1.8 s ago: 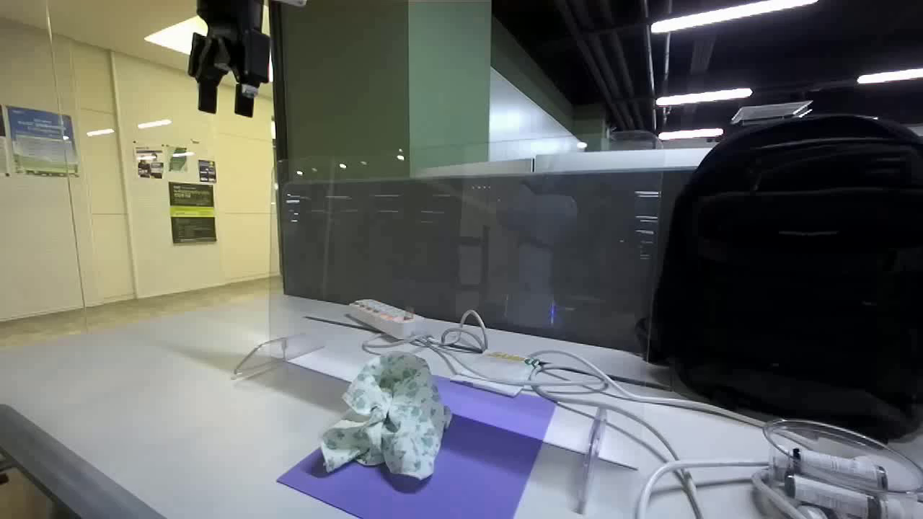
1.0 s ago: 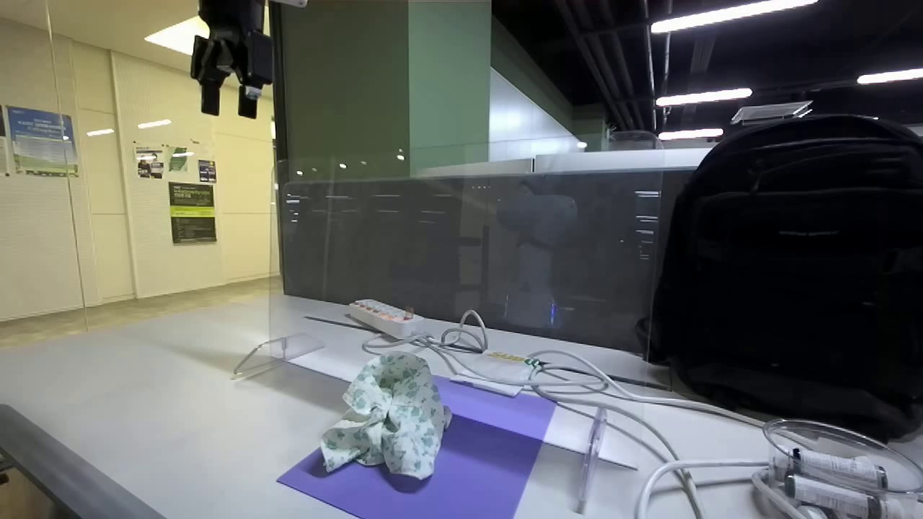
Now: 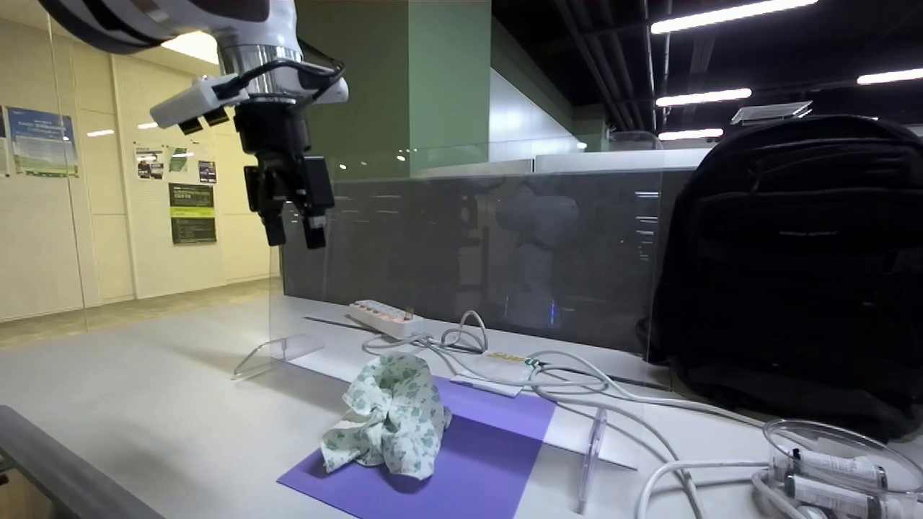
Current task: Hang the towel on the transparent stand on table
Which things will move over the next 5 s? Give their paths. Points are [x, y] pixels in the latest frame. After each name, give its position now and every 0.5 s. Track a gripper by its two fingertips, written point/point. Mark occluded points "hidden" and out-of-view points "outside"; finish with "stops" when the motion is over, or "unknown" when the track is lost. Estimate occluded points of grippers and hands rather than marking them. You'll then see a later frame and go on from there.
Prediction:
gripper: [316, 247]/[279, 245] [321, 260]/[284, 257] [350, 305]/[314, 293] [362, 376]/[328, 354] [377, 385]/[338, 365] [392, 380]/[352, 362] [360, 376]/[340, 365] [336, 361]/[335, 361] [367, 375]/[355, 365] [375, 367]/[352, 343] [375, 385]/[355, 355]

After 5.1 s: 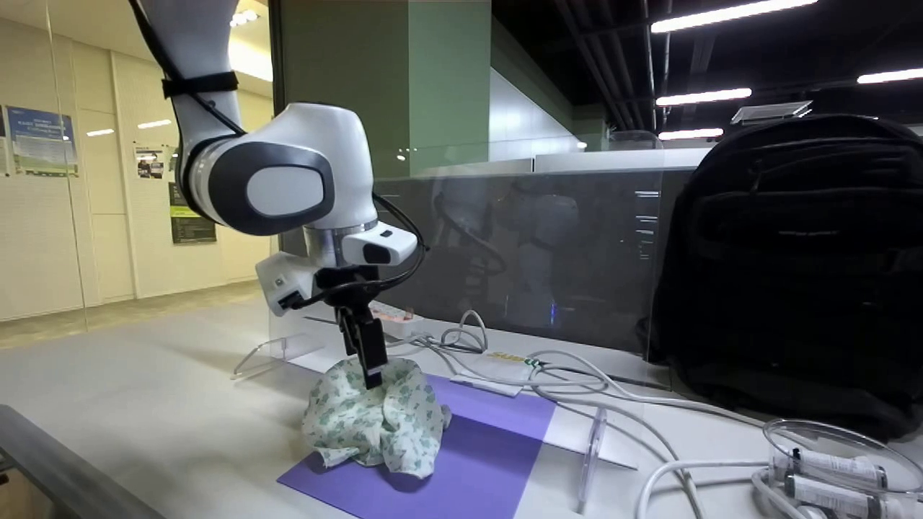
green floral towel: [376, 417] [376, 417] [376, 417] [377, 419] [378, 415] [376, 392] [375, 369] [359, 334] [331, 290] [331, 243] [349, 195]
gripper: [374, 384]/[355, 355] [373, 383]/[354, 354] [366, 377]/[349, 348] [378, 390]/[368, 372] [380, 392]/[379, 391] [374, 367]/[373, 367] [371, 292]/[370, 292] [366, 220]/[366, 220] [331, 163]/[330, 163] [328, 159]/[328, 159] [352, 102]/[352, 102]

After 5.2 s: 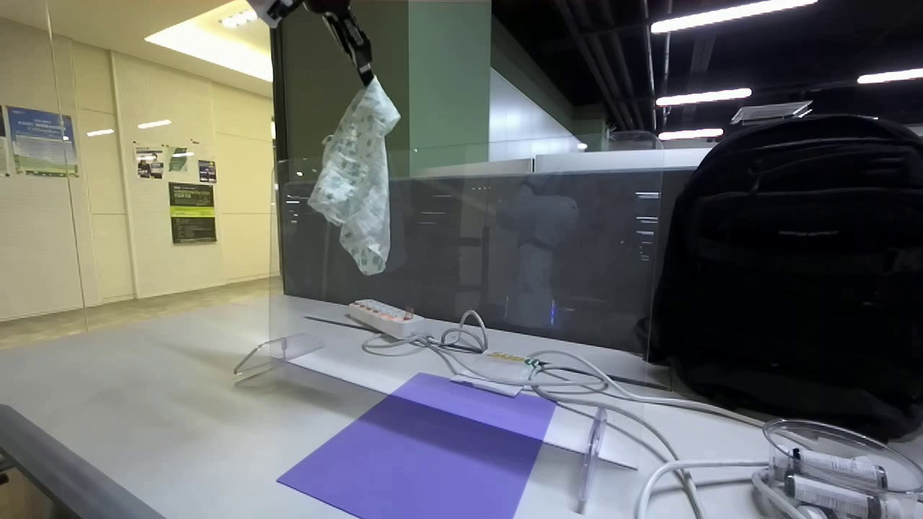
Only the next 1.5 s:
green floral towel: [356, 176] [384, 153] [394, 151] [390, 198]
gripper: [370, 81]/[370, 81] [410, 64]/[410, 63] [426, 66]/[426, 66] [416, 72]/[416, 71]

